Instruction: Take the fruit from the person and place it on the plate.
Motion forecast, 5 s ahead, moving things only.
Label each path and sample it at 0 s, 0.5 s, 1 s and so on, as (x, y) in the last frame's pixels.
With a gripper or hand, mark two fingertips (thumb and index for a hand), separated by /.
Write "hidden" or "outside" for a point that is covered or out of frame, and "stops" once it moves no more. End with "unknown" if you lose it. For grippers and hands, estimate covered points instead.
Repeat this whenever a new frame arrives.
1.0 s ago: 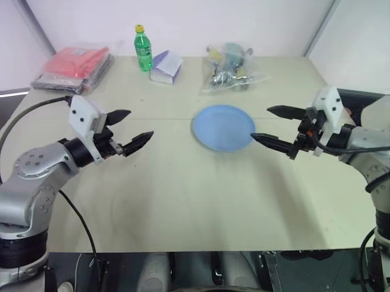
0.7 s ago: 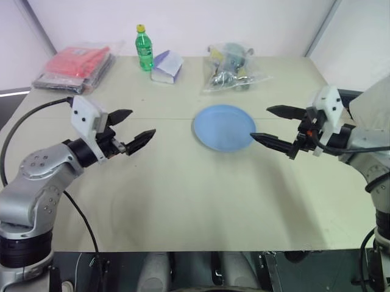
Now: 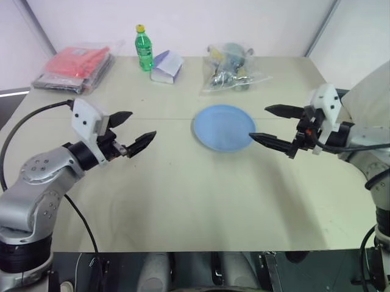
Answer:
orange fruit: hidden (338, 47) (174, 44) (174, 41) (177, 44) (178, 46) (177, 47) (177, 49) (193, 72) (209, 104) (223, 126)
left gripper: (133, 113)/(157, 131) (133, 112)/(157, 131) (133, 112)/(157, 131) (124, 65)/(157, 93) (149, 43)/(180, 72) (163, 41)/(190, 70) (164, 36)/(190, 63) (170, 37)/(185, 62) (187, 61)/(200, 82) (203, 98)/(217, 109) (222, 114)/(235, 125)
right gripper: (264, 109)/(248, 134) (265, 107)/(249, 132) (263, 106)/(247, 131) (249, 90)/(230, 104) (244, 92)/(224, 106) (246, 91)/(225, 105) (246, 91)/(225, 105) (247, 90)/(226, 104) (254, 100)/(233, 117) (269, 121)/(247, 142) (273, 123)/(249, 143)
human hand: outside (346, 44)/(325, 46) (183, 40)/(160, 38) (183, 36)/(160, 34) (186, 40)/(161, 37) (187, 41)/(163, 38) (186, 43)/(163, 36) (186, 43)/(162, 39) (269, 82)/(264, 78) (338, 103)/(315, 93) (346, 115)/(318, 95)

